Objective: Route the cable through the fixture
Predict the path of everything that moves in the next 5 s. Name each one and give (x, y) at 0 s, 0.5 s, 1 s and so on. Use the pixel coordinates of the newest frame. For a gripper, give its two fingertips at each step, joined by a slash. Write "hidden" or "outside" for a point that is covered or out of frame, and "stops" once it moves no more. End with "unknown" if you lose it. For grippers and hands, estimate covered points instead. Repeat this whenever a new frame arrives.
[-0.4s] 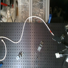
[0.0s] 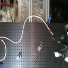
white cable with red mark: (23, 28) (23, 26) (22, 25) (22, 25) stops
robot's right gripper: (64, 45)/(64, 44) (60, 43)/(61, 42) (57, 39)/(57, 38) (55, 38)/(56, 38) (51, 39)/(52, 39) (49, 40)/(50, 40) (56, 38)/(56, 38) (59, 37)/(60, 37) (60, 37)/(60, 36) (60, 37)/(60, 37) (57, 36)/(58, 35)

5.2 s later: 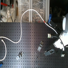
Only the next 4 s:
robot's right gripper: (57, 36)/(58, 36) (59, 37)/(59, 36) (58, 36)/(59, 36) (58, 37)/(58, 37) (58, 38)/(58, 37) (57, 37)/(57, 37) (52, 38)/(53, 38) (53, 39)/(53, 39) (50, 39)/(50, 39)

